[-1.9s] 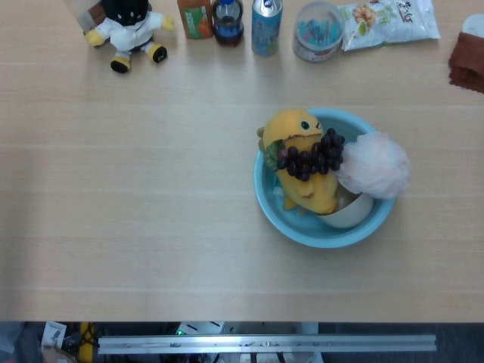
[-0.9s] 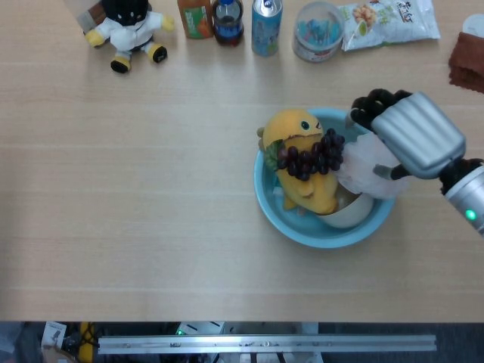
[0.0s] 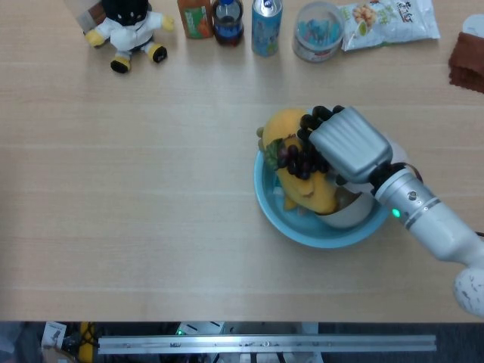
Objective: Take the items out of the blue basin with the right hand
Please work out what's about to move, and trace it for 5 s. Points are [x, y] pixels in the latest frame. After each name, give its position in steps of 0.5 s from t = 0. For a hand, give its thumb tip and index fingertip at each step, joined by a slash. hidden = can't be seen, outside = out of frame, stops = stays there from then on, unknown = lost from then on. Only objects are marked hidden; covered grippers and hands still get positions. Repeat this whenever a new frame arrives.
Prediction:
bunch of dark purple grapes: [307, 154] [304, 153] [299, 157] [300, 164] [311, 170] [317, 167] [333, 139] [358, 96] [342, 64] [308, 64] [278, 88]
pale pink bath pouf: [374, 166] [373, 164] [371, 160] [368, 155] [369, 156] [368, 156] stops
silver five-fingered robot hand: [328, 178]/[306, 147] [318, 175]/[297, 147] [310, 175]/[287, 151] [311, 180]/[288, 163] [318, 186]/[297, 169] [324, 187]/[301, 166] [340, 162]/[318, 136] [364, 123]/[346, 90] [346, 87]/[330, 55] [329, 69]/[310, 23] [346, 98]/[312, 26]

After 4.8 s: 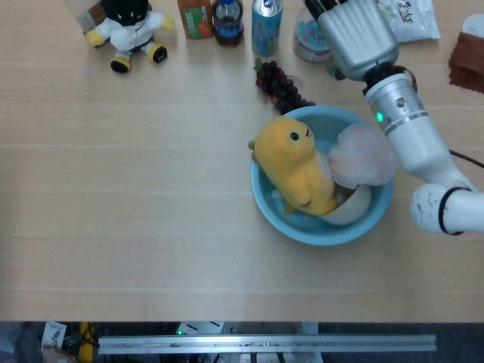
pale pink bath pouf: [365, 155] [365, 155] [364, 156] [361, 157] [371, 140] [405, 81] [381, 86] [357, 98] [352, 102] stops
silver five-fingered robot hand: [329, 69]/[304, 0] [371, 141]/[324, 65] [382, 178]/[334, 114] [366, 180]/[327, 128] [374, 156]/[353, 124] [411, 99]/[396, 60] [404, 99]/[380, 25] [361, 135]/[316, 59] [325, 158]/[270, 94] [308, 168]/[252, 111] [300, 165]/[267, 135]

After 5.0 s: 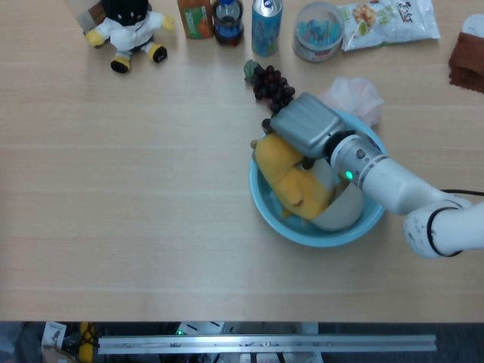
yellow plush dinosaur: [295, 170] [294, 147] [266, 105] [242, 84] [215, 67] [185, 88] [176, 99] stops
silver five-fingered robot hand: [300, 165]/[267, 135] [309, 138]/[275, 96] [283, 99]/[255, 50] [257, 79]/[234, 27] [239, 59]/[218, 5] [252, 70]/[227, 31] [279, 141]/[264, 127] [319, 190]/[299, 175] [345, 216]/[323, 201] [358, 221]/[339, 212] [350, 219]/[336, 207]

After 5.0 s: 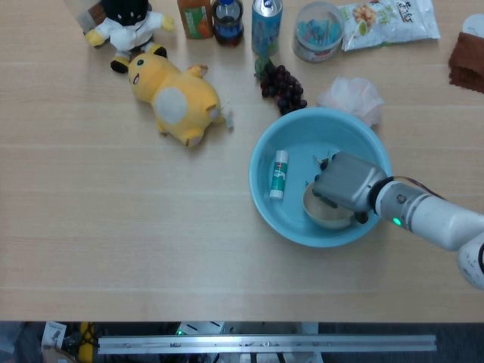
beige bowl: [334, 201] [334, 202] [327, 194] [316, 203] [312, 179] [298, 103] [284, 75] [268, 97] [253, 116] stops
silver five-fingered robot hand: [350, 219]/[336, 207] [352, 222]/[337, 213] [347, 219]/[332, 210] [345, 217]/[334, 210] [338, 193]/[331, 186] [328, 120]/[321, 113] [311, 90]/[301, 77] [301, 95]/[275, 62] [300, 126]/[270, 99] [308, 179]/[278, 162] [302, 198]/[266, 183]

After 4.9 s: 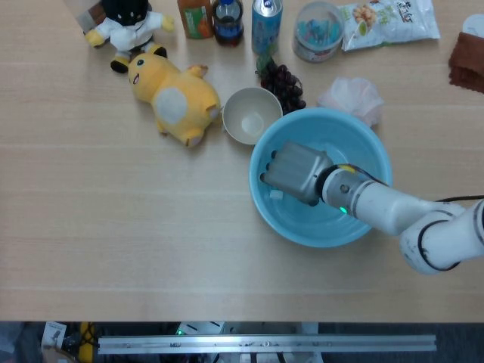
green and white glue stick: [279, 175] [279, 175] [279, 175] [279, 175] [280, 175] [305, 181] [322, 185] [326, 187] stops
silver five-fingered robot hand: [301, 197]/[265, 182] [305, 200]/[269, 184] [314, 204]/[270, 183] [310, 201]/[264, 177] [312, 202]/[266, 178] [318, 203]/[268, 176] [328, 200]/[282, 177] [329, 198]/[287, 178] [329, 199]/[288, 181] [325, 199]/[284, 180] [324, 195]/[282, 172]

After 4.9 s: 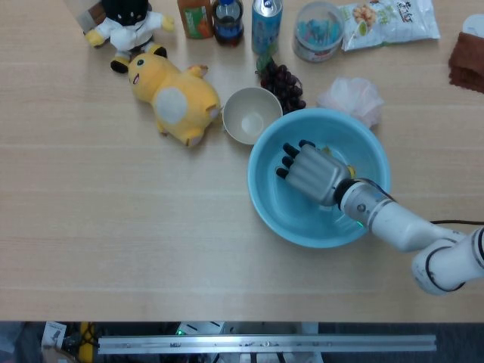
green and white glue stick: [327, 187] [327, 187] [327, 187] [327, 187] [327, 187] [307, 176] [306, 176] [306, 175] hidden [298, 183] [292, 159]
silver five-fingered robot hand: [320, 197]/[278, 174] [338, 190]/[299, 166] [338, 196]/[303, 177] [335, 199]/[299, 181] [323, 198]/[285, 177] [311, 191]/[275, 173] [311, 190]/[283, 176] [309, 189]/[288, 179] [307, 190]/[288, 181] [302, 192]/[283, 183] [294, 170]/[275, 157]

